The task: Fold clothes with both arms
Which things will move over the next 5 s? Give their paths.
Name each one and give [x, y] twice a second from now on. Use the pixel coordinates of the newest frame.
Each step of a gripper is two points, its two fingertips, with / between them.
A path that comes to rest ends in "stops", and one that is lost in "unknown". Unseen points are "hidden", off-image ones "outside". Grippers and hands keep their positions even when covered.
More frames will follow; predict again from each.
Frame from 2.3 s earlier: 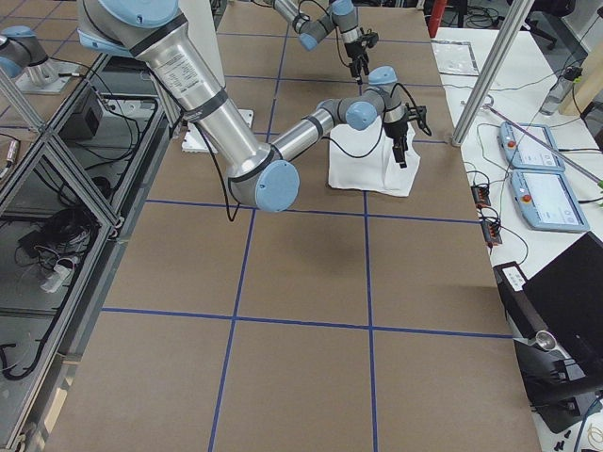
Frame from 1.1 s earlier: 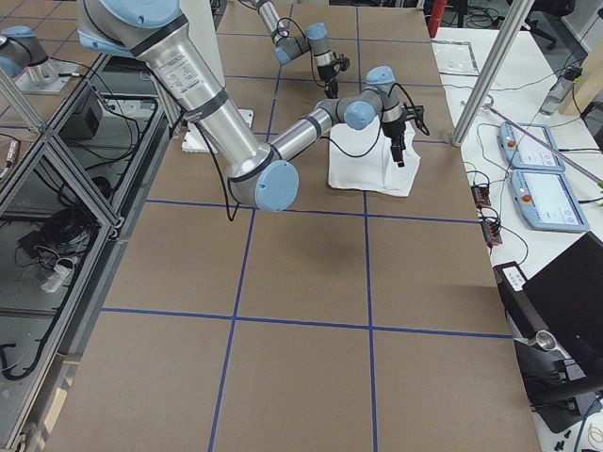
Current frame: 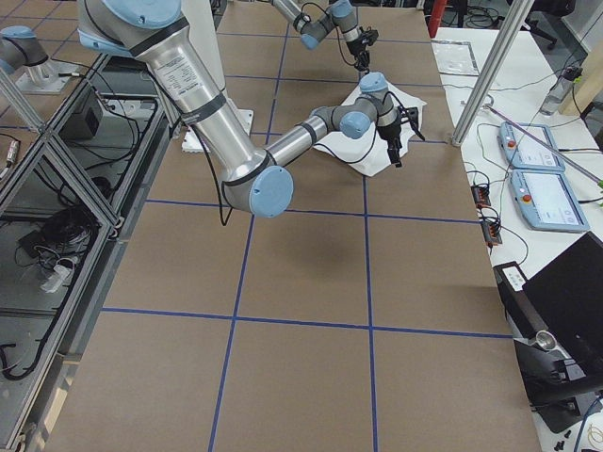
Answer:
white cloth garment: [371, 126] [376, 121] [382, 117] stops
robot's left gripper: [370, 76]/[370, 76] [398, 72]/[397, 72] [405, 70]/[404, 73] [399, 63]/[394, 73] [395, 62]/[391, 71] stops
robot's right gripper: [399, 149]/[399, 167] [398, 148]/[398, 165] [393, 136]/[392, 154] [381, 122]/[377, 139] [372, 129]/[368, 142] [365, 137]/[362, 149] [363, 142]/[360, 153] [361, 144]/[359, 154] [361, 146]/[359, 154] [361, 145]/[359, 152] [361, 147]/[361, 149]

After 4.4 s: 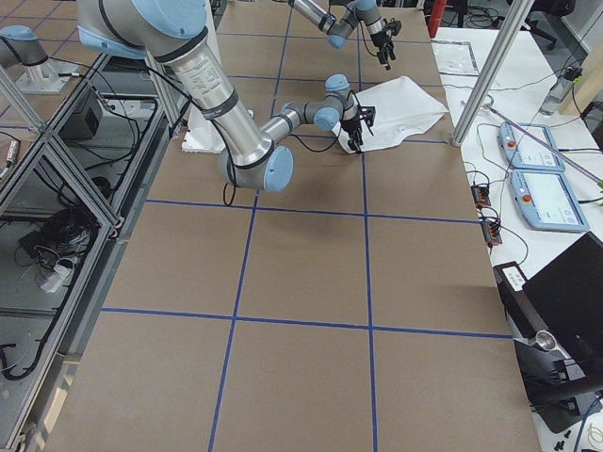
white cloth garment: [384, 114] [384, 116] [384, 118] [375, 123] [358, 131] [351, 133] stops
robot's right gripper: [361, 146]/[359, 153] [361, 147]/[361, 150] [362, 146]/[362, 146] [335, 144]/[335, 145] [303, 138]/[303, 139] [302, 133]/[301, 139] [330, 121]/[328, 135] [343, 126]/[341, 137] [338, 134]/[338, 142] stops

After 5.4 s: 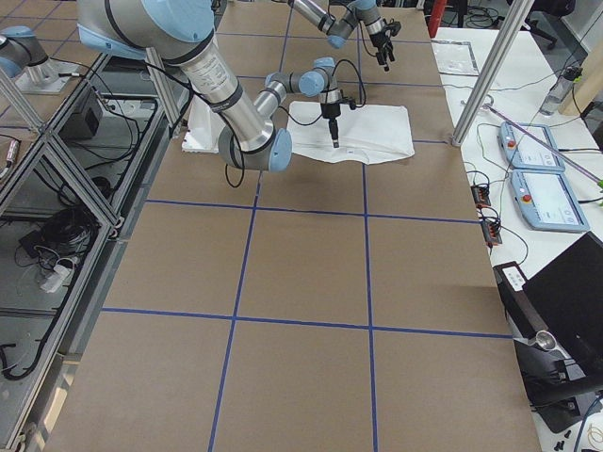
robot's left gripper: [392, 63]/[387, 72] [392, 63]/[387, 72] [390, 63]/[385, 72] [376, 62]/[370, 69] [332, 74]/[327, 76] [304, 94]/[301, 96] [298, 102]/[298, 104] stops
robot's right gripper: [335, 141]/[336, 148] [330, 152]/[334, 157] [328, 159]/[332, 166] [322, 133]/[324, 147] [312, 132]/[310, 151] [307, 133]/[304, 152] [307, 133]/[304, 152] [307, 133]/[304, 152] [305, 133]/[301, 152] [298, 132]/[288, 149] [294, 141]/[283, 153]

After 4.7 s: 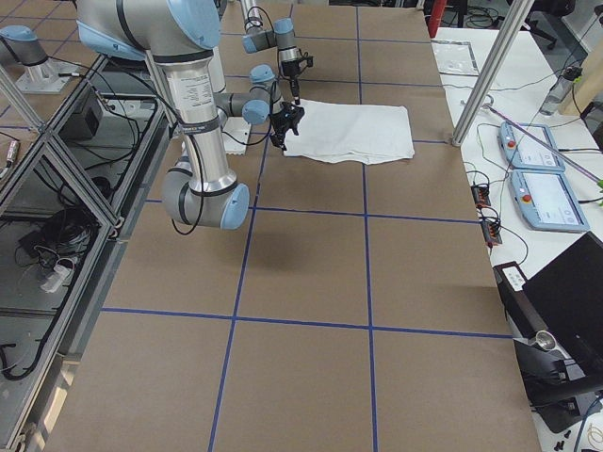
white cloth garment: [351, 133] [351, 133] [351, 133] [350, 133] [349, 132] [349, 132] [330, 126] [315, 121] [323, 123] [331, 126] [335, 128]
robot's left gripper: [298, 106]/[298, 106] [298, 106]/[298, 106] [298, 106]/[298, 106] [299, 105]/[298, 105] [298, 105]/[298, 105] [296, 101]/[296, 101] [286, 79]/[286, 79] [282, 72]/[281, 72] [309, 77]/[308, 77] [335, 79]/[335, 80] [349, 93]/[349, 93]
robot's right gripper: [297, 135]/[286, 150] [293, 141]/[282, 152] [288, 139]/[276, 150] [288, 138]/[277, 148] [288, 143]/[286, 145] [288, 136]/[287, 136] [273, 119]/[273, 120] [270, 112]/[270, 113] [297, 113]/[297, 113] [325, 111]/[325, 112] [347, 123]/[346, 123]

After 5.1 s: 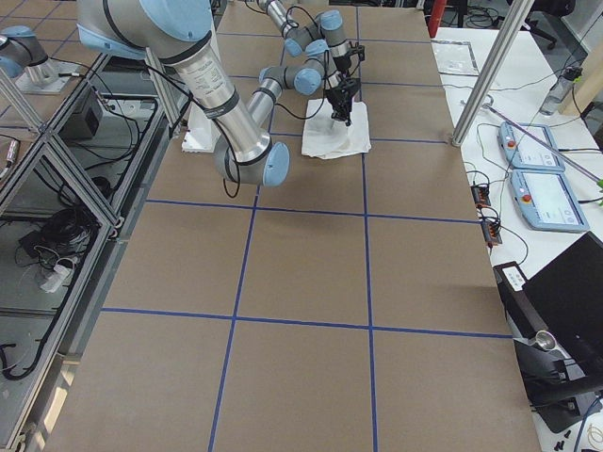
robot's left gripper: [350, 96]/[350, 96] [354, 105]/[354, 105] [356, 98]/[355, 102] [362, 80]/[357, 88] stops
robot's right gripper: [349, 126]/[349, 126] [353, 135]/[353, 136] [356, 128]/[353, 134] [351, 121]/[343, 135] [362, 124]/[354, 137] [367, 131]/[360, 141] [365, 136]/[362, 141] [371, 141]/[371, 141] [373, 145]/[373, 145] [370, 135]/[366, 141] [365, 134]/[358, 144]

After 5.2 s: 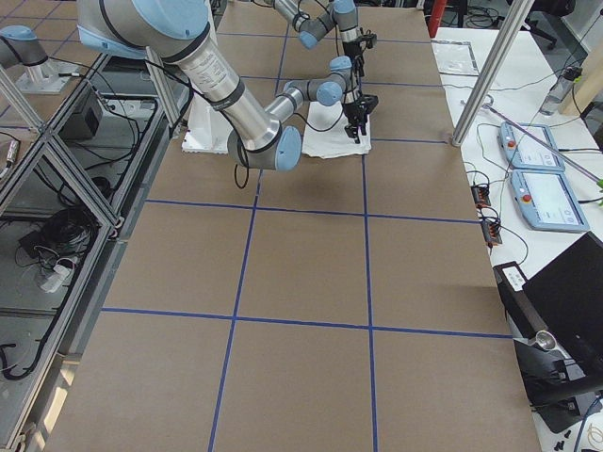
robot's left gripper: [362, 78]/[356, 86] [362, 78]/[356, 86] [361, 78]/[356, 86] [359, 79]/[354, 87] [360, 90]/[357, 99] [363, 104]/[360, 114] [374, 99]/[374, 111] [387, 81]/[386, 93] [377, 39]/[370, 51] outside/[362, 2] outside
robot's right gripper: [364, 136]/[358, 144] [361, 141]/[361, 141] [368, 143]/[368, 143] [371, 147]/[369, 148] [379, 136]/[374, 146] [378, 136]/[373, 149] [377, 137]/[373, 151] [379, 136]/[375, 151] [379, 155]/[380, 172] [373, 213]/[381, 238] [316, 290]/[315, 323]

